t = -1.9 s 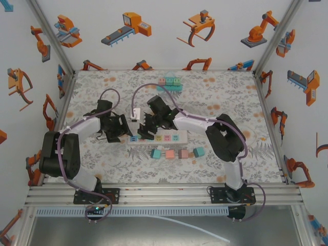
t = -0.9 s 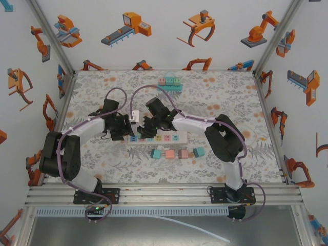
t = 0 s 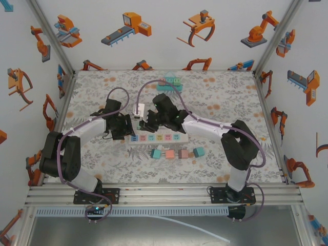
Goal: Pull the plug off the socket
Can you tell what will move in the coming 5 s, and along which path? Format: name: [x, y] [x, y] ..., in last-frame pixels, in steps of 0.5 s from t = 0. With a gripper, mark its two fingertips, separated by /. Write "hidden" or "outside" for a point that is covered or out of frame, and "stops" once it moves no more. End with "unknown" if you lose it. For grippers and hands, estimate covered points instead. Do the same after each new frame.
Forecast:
green cube plug: [141, 127] [159, 121] [174, 122] [187, 132] [200, 142] [209, 148] stops
teal triangular socket: [170, 84] [170, 84] [170, 84] [170, 84] [170, 84] [170, 84] [170, 84] [170, 84] [170, 84] [167, 91] [163, 102]
green cube plug: [177, 81] [177, 81] [177, 81] [177, 81] [177, 81] [177, 81] [177, 81] [177, 81] [177, 81] [175, 89] [171, 101]
teal cube plug: [169, 81] [169, 81] [169, 81] [169, 81] [169, 81] [169, 81] [169, 81] [169, 81] [169, 81] [167, 89] [163, 101]
pink cube plug: [162, 81] [162, 81] [162, 81] [162, 81] [162, 81] [162, 81] [162, 81] [162, 81] [162, 81] [159, 89] [155, 101]
robot's left gripper: [123, 131]/[132, 128] [124, 128]/[134, 126] [128, 111]/[138, 112] [146, 117]/[152, 127] [153, 126]/[156, 144] [154, 128]/[156, 146] [154, 128]/[157, 146] [150, 124]/[156, 141] [141, 119]/[152, 134] [138, 120]/[150, 134] [138, 121]/[150, 135]
robot's right gripper: [136, 126]/[137, 120] [149, 118]/[152, 113] [185, 109]/[189, 109] [213, 128]/[217, 131] [212, 139]/[216, 142] [211, 140]/[215, 145] [214, 138]/[221, 145] [204, 101]/[212, 107] [181, 65]/[190, 69] [176, 68]/[183, 72] [168, 77]/[173, 79]

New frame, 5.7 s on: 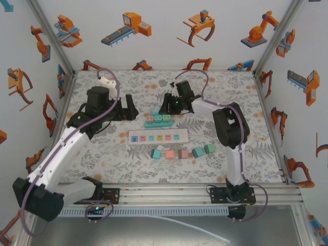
robot's left gripper: [119, 104]/[136, 104] [138, 96]/[153, 96] [142, 99]/[156, 99] [143, 103]/[157, 104] [144, 108]/[156, 109] [146, 108]/[158, 109] [148, 108]/[159, 109] [150, 107]/[160, 109] stops
robot's right gripper: [161, 104]/[167, 106] [170, 93]/[177, 93] [166, 116]/[170, 107] [163, 120]/[164, 111] [161, 118]/[162, 112] [161, 118]/[161, 112] stops

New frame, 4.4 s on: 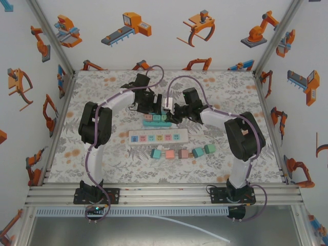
teal triangular socket: [157, 118] [157, 118] [157, 118] [157, 118] [157, 118] [152, 115] [149, 114] stops
green cube plug: [165, 118] [165, 118] [165, 118] [165, 118] [163, 109] [174, 106] [193, 128] [200, 150] [197, 163] [198, 165] [201, 165]
teal cube plug: [157, 118] [157, 118] [157, 118] [157, 118] [157, 118] [152, 114] [149, 114] stops
pink cube plug: [148, 118] [149, 117] [149, 117] [149, 117] [149, 117] [143, 115] [141, 115] [141, 115] hidden hidden hidden
robot's left gripper: [151, 108]/[162, 109] [153, 107]/[163, 109] [152, 107]/[163, 109] [151, 108]/[162, 109] [150, 108]/[161, 109] [141, 105]/[153, 104] [137, 104]/[149, 102] [151, 93]/[158, 101] [159, 121]/[154, 140] [159, 123]/[154, 141] [157, 116]/[154, 134]
robot's right gripper: [161, 117]/[162, 112] [161, 116]/[162, 111] [161, 116]/[162, 111] [160, 118]/[161, 113] [159, 110]/[159, 104] [174, 97]/[179, 95] [199, 117]/[204, 120] [205, 139]/[209, 143] [201, 153]/[205, 156] [204, 155]/[209, 159] [210, 144]/[217, 148]

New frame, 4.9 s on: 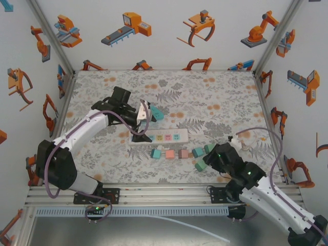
robot's left gripper: [159, 120]/[154, 139] [146, 95]/[153, 108] [133, 89]/[146, 92] [128, 100]/[141, 98] [131, 104]/[143, 103] [136, 107]/[146, 105] [138, 107]/[148, 106] [140, 106]/[149, 105] stops
robot's right gripper: [209, 151]/[216, 155] [185, 122]/[193, 118] [157, 117]/[159, 107] [148, 115]/[148, 106] [145, 116]/[144, 108] [144, 116]/[143, 111] [145, 116]/[144, 111] [145, 114]/[144, 109] [144, 115]/[144, 110] [145, 114]/[144, 109] [145, 112]/[144, 106]

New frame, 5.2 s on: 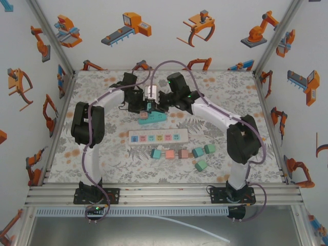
teal cube plug: [151, 107] [162, 112] [173, 130] [182, 155] [185, 161] [186, 163] stops
robot's left gripper: [142, 106]/[151, 106] [142, 98]/[151, 99] [152, 101]/[155, 112] [154, 115]/[150, 135] [155, 117]/[150, 136] [155, 117]/[150, 136] [155, 116]/[151, 135] [145, 100]/[152, 114] [139, 97]/[149, 106] [145, 110]/[152, 119] [147, 111]/[151, 118]
robot's right gripper: [145, 107]/[146, 101] [158, 100]/[162, 97] [177, 122]/[181, 123] [184, 146]/[189, 148] [187, 153]/[191, 156] [190, 155]/[196, 160] [193, 143]/[201, 147] [176, 111]/[192, 111] [160, 95]/[173, 97] [154, 103]/[166, 105] [151, 103]/[162, 105]

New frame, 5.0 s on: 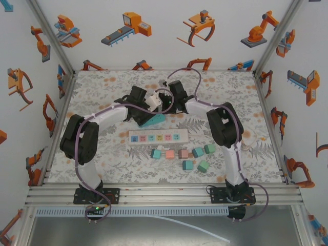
robot's left gripper: [147, 111]/[151, 118] [150, 112]/[153, 118] [151, 113]/[153, 118] [151, 113]/[153, 118] [149, 113]/[152, 117] [149, 114]/[151, 119] [147, 114]/[150, 119] [147, 115]/[149, 120] [150, 115]/[152, 120] [144, 98]/[148, 102] [140, 118]/[143, 118]
robot's right gripper: [151, 104]/[162, 105] [150, 104]/[159, 105] [150, 105]/[160, 104] [150, 104]/[160, 103] [150, 103]/[161, 101] [148, 107]/[158, 105] [146, 111]/[157, 109] [146, 112]/[156, 109] [145, 111]/[156, 108] [149, 100]/[160, 100] [174, 90]/[185, 93]

